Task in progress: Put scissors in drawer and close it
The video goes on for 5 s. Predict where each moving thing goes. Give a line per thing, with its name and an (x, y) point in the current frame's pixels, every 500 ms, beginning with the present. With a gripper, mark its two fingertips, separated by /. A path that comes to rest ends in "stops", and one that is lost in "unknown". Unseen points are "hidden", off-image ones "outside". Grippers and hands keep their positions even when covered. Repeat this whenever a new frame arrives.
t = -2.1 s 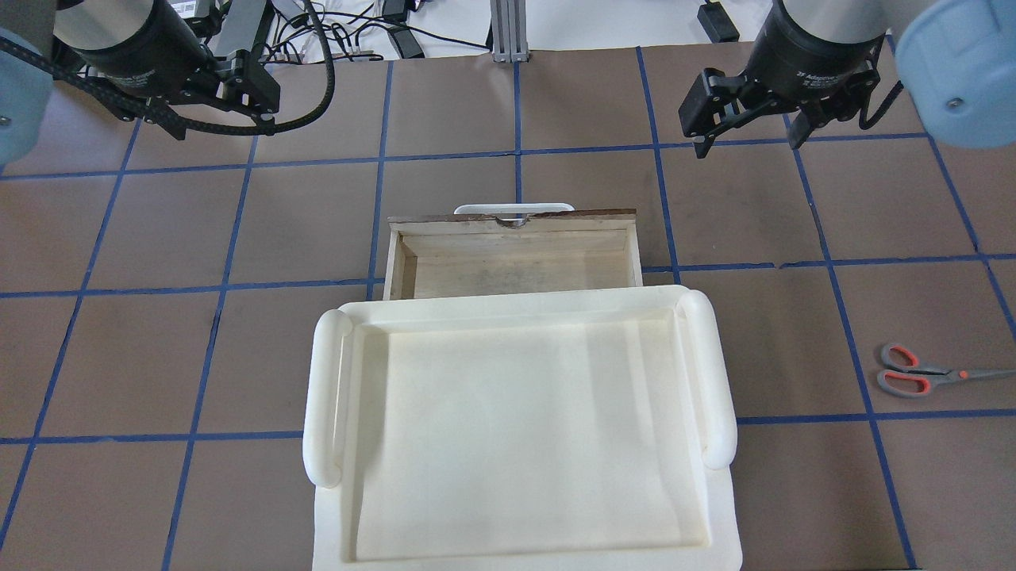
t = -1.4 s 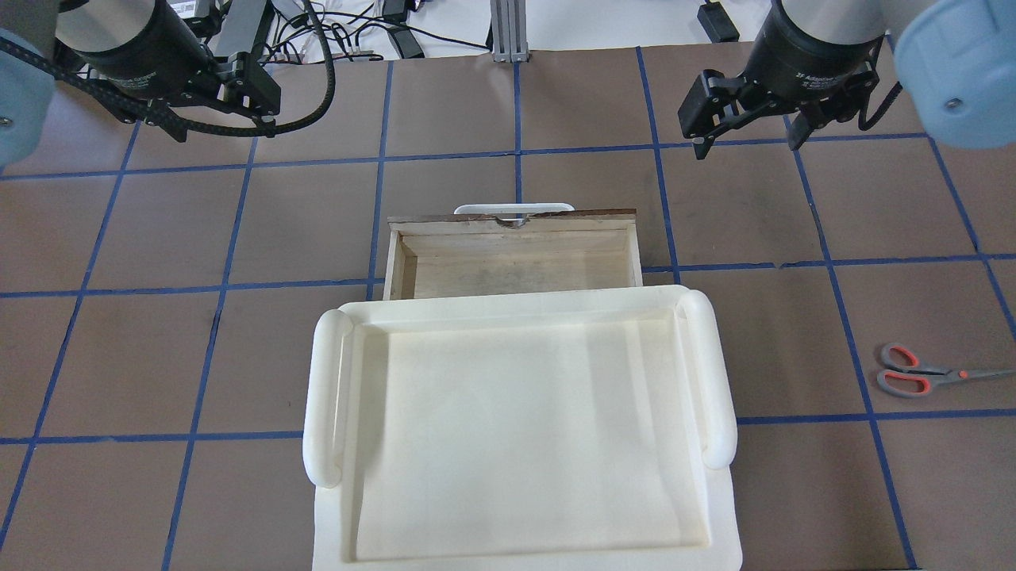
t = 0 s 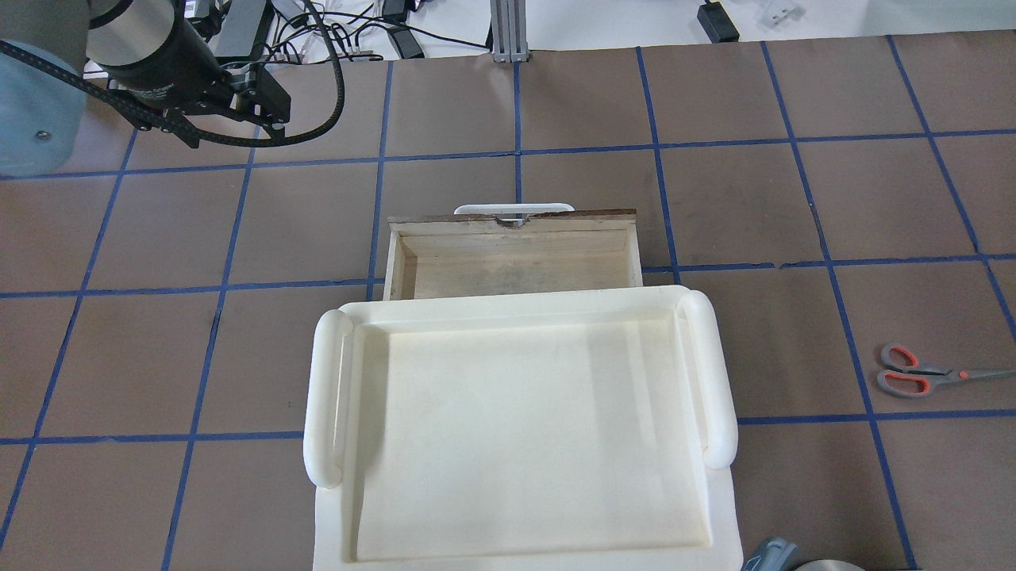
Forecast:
robot's right gripper: outside outside outside/(1001, 327) (993, 386)/(973, 328) (986, 394)/(964, 336) (983, 405)/(961, 347) (974, 408)/(956, 351) (971, 408)/(956, 354) (968, 403)/(957, 361) stops

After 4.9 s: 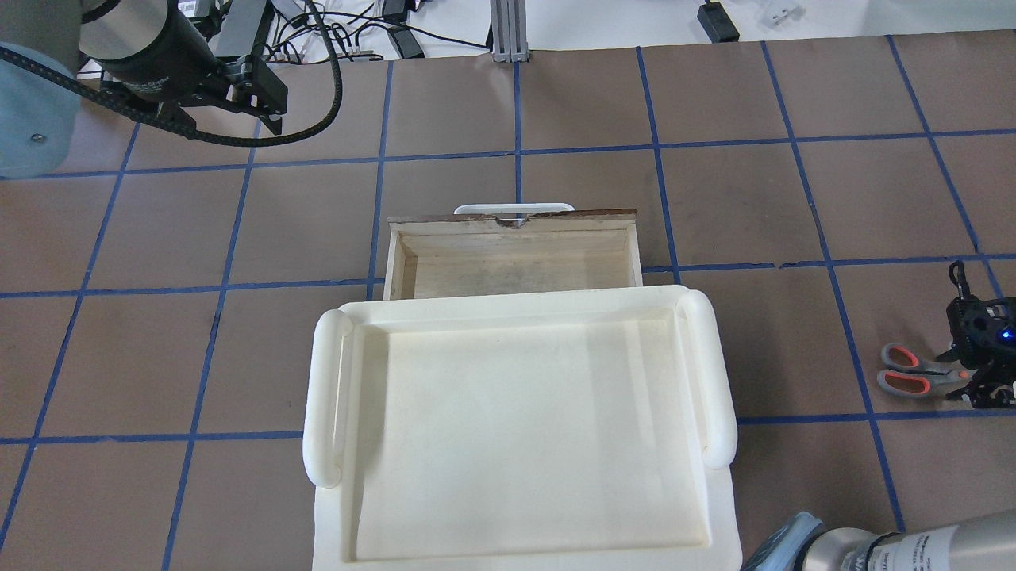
orange and grey scissors: (937, 373) (937, 373) (938, 374) (950, 353) (945, 307) (918, 231) (841, 177) (696, 182) (566, 208) (517, 231) (502, 254)
robot's right gripper: (971, 396)/(961, 359) (969, 393)/(960, 362) (966, 387)/(961, 368) (978, 376)/(972, 357) (1000, 322)/(992, 302) (979, 237)/(971, 215) (867, 184)/(861, 162) (713, 197)/(710, 175) (570, 223)/(568, 202) (524, 248)/(522, 228) (519, 256)/(518, 236)

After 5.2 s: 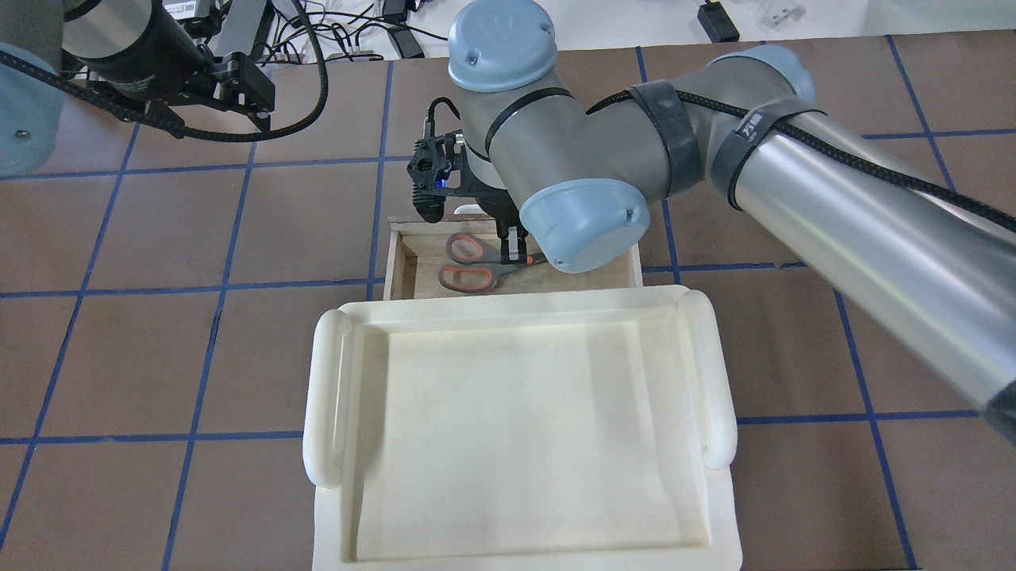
robot's left gripper: (188, 137)/(267, 130) (191, 139)/(268, 132) (182, 139)/(259, 134) (188, 128)/(263, 118) (237, 97)/(307, 89) (310, 107)/(376, 103) (366, 113)/(429, 112) (409, 141)/(467, 144) (435, 166)/(490, 172) (437, 177)/(492, 184) (436, 192)/(492, 199)
robot's right gripper: (519, 259)/(518, 237) (522, 264)/(520, 203) (574, 212)/(581, 142) (670, 172)/(703, 102) (719, 155)/(779, 94) (781, 155)/(859, 107) (787, 167)/(882, 142) (738, 172)/(838, 170) (713, 184)/(810, 182) (703, 153)/(793, 147) (701, 104)/(789, 98)

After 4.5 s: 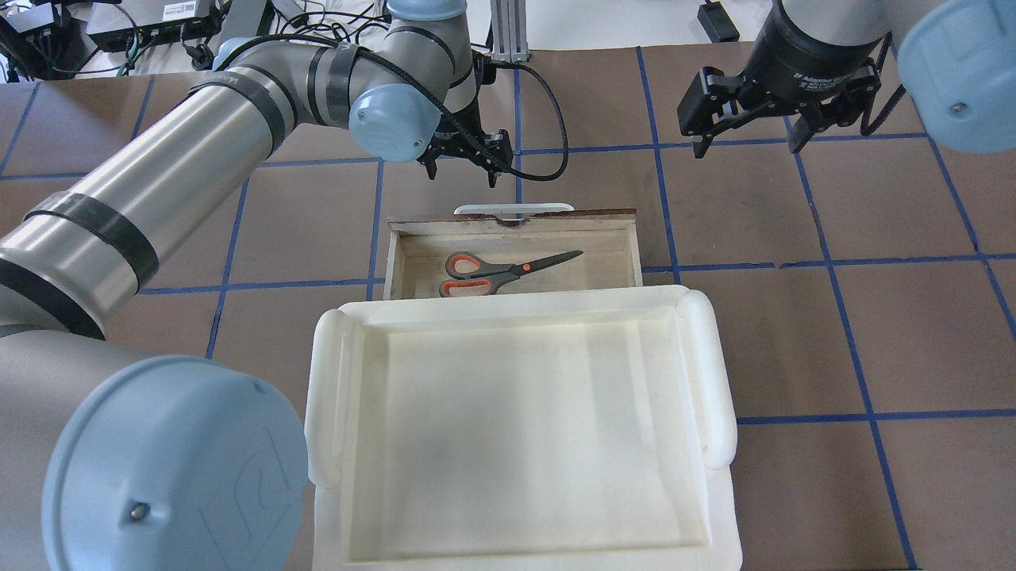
orange and grey scissors: (503, 273) (503, 273) (503, 273) (503, 275) (501, 285) (497, 300) hidden hidden hidden hidden hidden
wooden drawer with white handle: (514, 262) (514, 262) (514, 262) (514, 264) (510, 274) (505, 290) (508, 304) stops
robot's left gripper: (437, 177)/(492, 184) (436, 193)/(492, 200) (434, 198)/(491, 205) (432, 203)/(489, 211) (429, 207)/(488, 215) (422, 229)/(482, 238) (417, 236)/(479, 245) (414, 235)/(478, 244) (409, 239)/(473, 249) (410, 249)/(474, 262) (411, 252)/(475, 265)
robot's right gripper: (703, 152)/(792, 146) (701, 104)/(789, 98) (699, 115)/(785, 109) (700, 142)/(786, 136) stops

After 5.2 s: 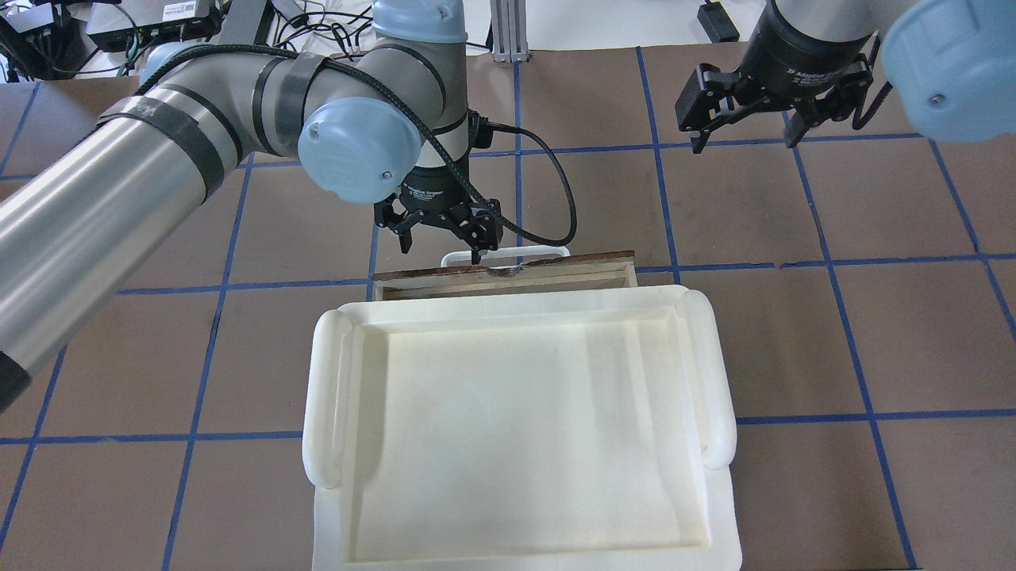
wooden drawer with white handle: (508, 305) (508, 306) (507, 318) (508, 325) (510, 332) hidden hidden hidden hidden hidden hidden
robot's left gripper: (411, 253)/(475, 266) (414, 257)/(478, 270) (411, 271)/(475, 283) (412, 278)/(477, 290) (408, 289)/(473, 300) (403, 297)/(470, 308) (405, 307)/(473, 317) (402, 314)/(470, 324) (394, 320)/(462, 331) (378, 261)/(449, 272) (283, 169)/(364, 171)

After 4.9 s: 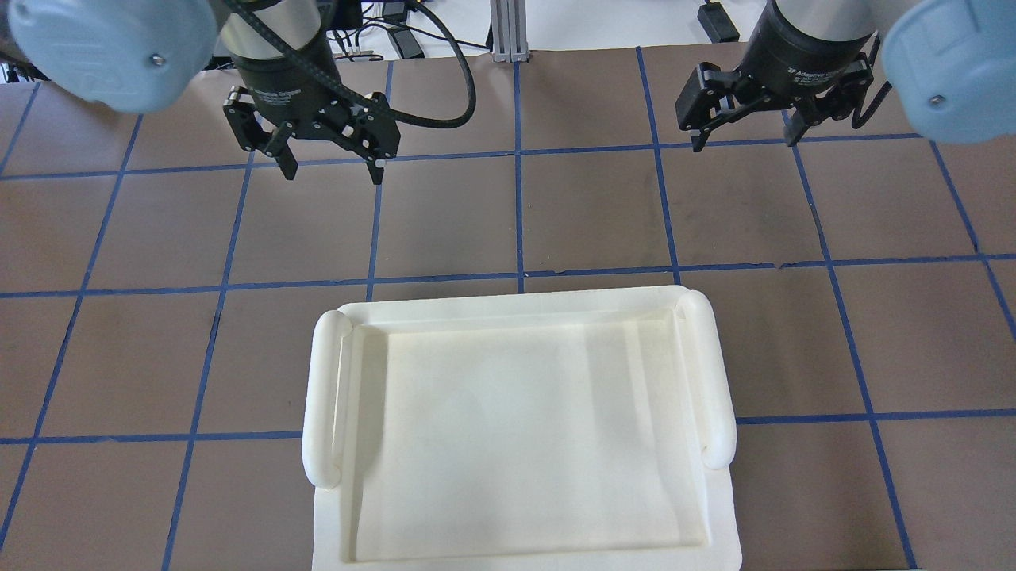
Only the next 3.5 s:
robot's left gripper: (299, 181)/(379, 184) (238, 135)/(327, 136) (236, 129)/(322, 126) (247, 141)/(331, 136) (244, 149)/(328, 144) (218, 140)/(304, 133) stops

